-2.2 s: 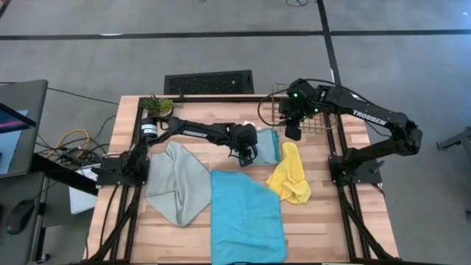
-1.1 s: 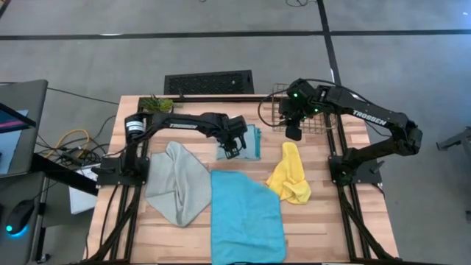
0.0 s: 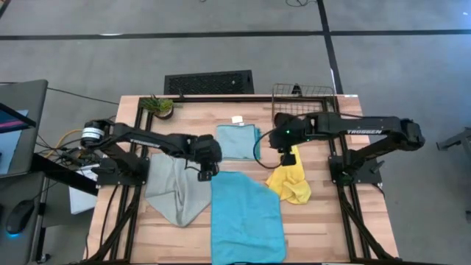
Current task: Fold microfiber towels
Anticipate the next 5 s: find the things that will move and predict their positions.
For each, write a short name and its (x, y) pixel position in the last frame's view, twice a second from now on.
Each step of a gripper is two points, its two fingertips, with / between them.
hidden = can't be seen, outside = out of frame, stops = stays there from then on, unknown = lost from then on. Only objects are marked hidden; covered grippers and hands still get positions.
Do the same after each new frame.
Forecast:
robot's left gripper: (216, 158)/(216, 165) (221, 158)/(221, 165) (221, 149)/(221, 156) stops
robot's right gripper: (269, 147)/(268, 141) (260, 149)/(259, 144) stops

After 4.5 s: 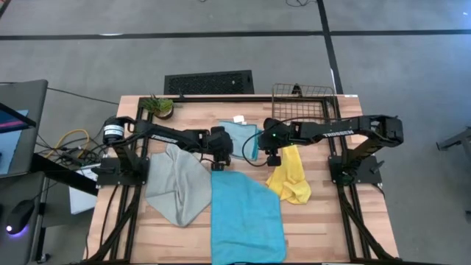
robot's left gripper: (228, 148)/(228, 155) (224, 149)/(224, 156) (223, 154)/(223, 155) (225, 155)/(225, 155) (229, 149)/(229, 149) (236, 144)/(236, 144) (233, 146)/(233, 146) (233, 148)/(233, 148) (233, 147)/(233, 147) stops
robot's right gripper: (258, 149)/(258, 143) (258, 149)/(258, 143) (258, 149)/(258, 143) (258, 149)/(258, 143) (258, 157)/(256, 146) (256, 159)/(254, 149) (256, 155)/(255, 145) (255, 153)/(254, 142) stops

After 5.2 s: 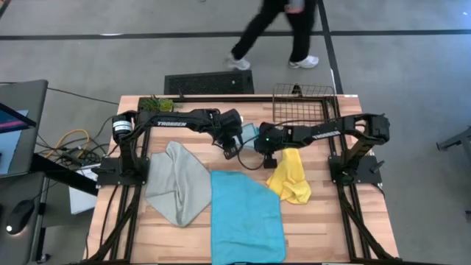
folded light blue towel: (244, 137) (244, 134) (257, 119) (272, 99) (286, 85) (294, 88) (292, 94) (290, 99) (289, 106) (288, 112) (289, 114)
robot's left gripper: (235, 146)/(235, 146) (231, 141)/(231, 141) (237, 110)/(237, 110) (252, 80)/(252, 80) (273, 73)/(273, 73) (285, 81)/(285, 81) (284, 88)/(284, 88) (282, 91)/(282, 91) (280, 97)/(280, 97) (279, 107)/(279, 107) (279, 110)/(279, 110)
robot's right gripper: (256, 150)/(256, 149) (256, 139)/(256, 139) (264, 112)/(264, 112) (285, 81)/(285, 81) (308, 70)/(308, 70) (318, 74)/(318, 73) (314, 81)/(315, 81) (311, 86)/(311, 86) (306, 95)/(306, 95) (306, 105)/(307, 105) (306, 109)/(306, 108)

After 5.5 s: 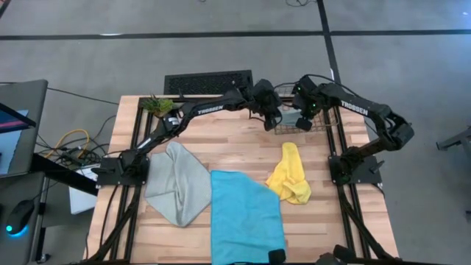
robot's left gripper: (280, 116)/(280, 116) (286, 115)/(286, 115) (282, 93)/(282, 93) (283, 99)/(283, 99) (284, 110)/(284, 110) (284, 121)/(284, 121) (285, 122)/(285, 122) (286, 125)/(287, 129) (287, 126)/(288, 132) (284, 107)/(286, 112) (281, 102)/(283, 107)
robot's right gripper: (306, 114)/(307, 113) (306, 106)/(306, 106) (302, 87)/(302, 87) (304, 96)/(304, 96) (306, 108)/(306, 107) (306, 114)/(307, 113) (306, 116)/(306, 114) (307, 118)/(308, 114) (306, 120)/(309, 111) (298, 106)/(304, 99) (298, 110)/(306, 106)

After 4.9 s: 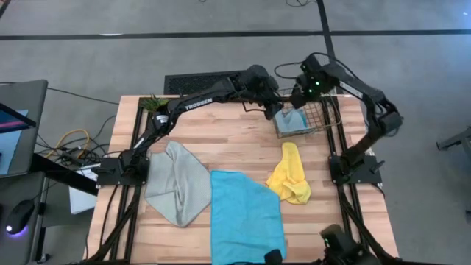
robot's left gripper: (281, 101)/(283, 107) (280, 102)/(282, 108) (280, 102)/(282, 108) (280, 102)/(282, 108) (280, 102)/(282, 108) (280, 102)/(282, 108) (280, 102)/(282, 108) (276, 94)/(278, 101) (240, 104)/(243, 111) (219, 144)/(221, 149) (211, 161)/(213, 166)
robot's right gripper: (297, 106)/(305, 101) (297, 115)/(305, 111) (295, 116)/(303, 112) (293, 117)/(299, 114) (294, 113)/(294, 113) (298, 110)/(299, 110) (297, 113)/(303, 109) (299, 105)/(306, 100) (295, 107)/(301, 98) (286, 141)/(288, 131) (286, 150)/(287, 140)

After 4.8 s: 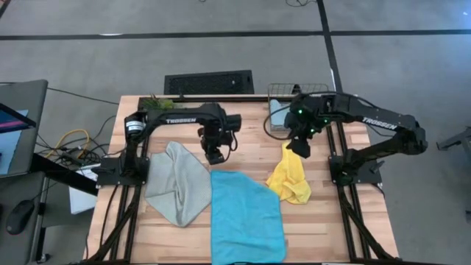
large turquoise towel: (247, 220) (247, 220) (247, 220) (247, 220) (239, 208) (231, 197) (224, 174) stops
robot's left gripper: (209, 157)/(211, 163) (212, 165)/(214, 170) (212, 171)/(214, 176) (214, 174)/(214, 175) (213, 161)/(213, 161) (213, 143)/(213, 143) (214, 129)/(214, 129) (217, 145)/(217, 145) (219, 149)/(219, 150) (220, 148)/(220, 148) (216, 144)/(216, 144)
robot's right gripper: (287, 148)/(288, 138) (286, 149)/(287, 139) (286, 149)/(288, 139) (286, 149)/(288, 139) (283, 150)/(285, 140) (260, 145)/(260, 134) (248, 131)/(248, 120) (237, 132)/(234, 121) (227, 148)/(221, 138) (227, 159)/(219, 151) (236, 162)/(228, 154)

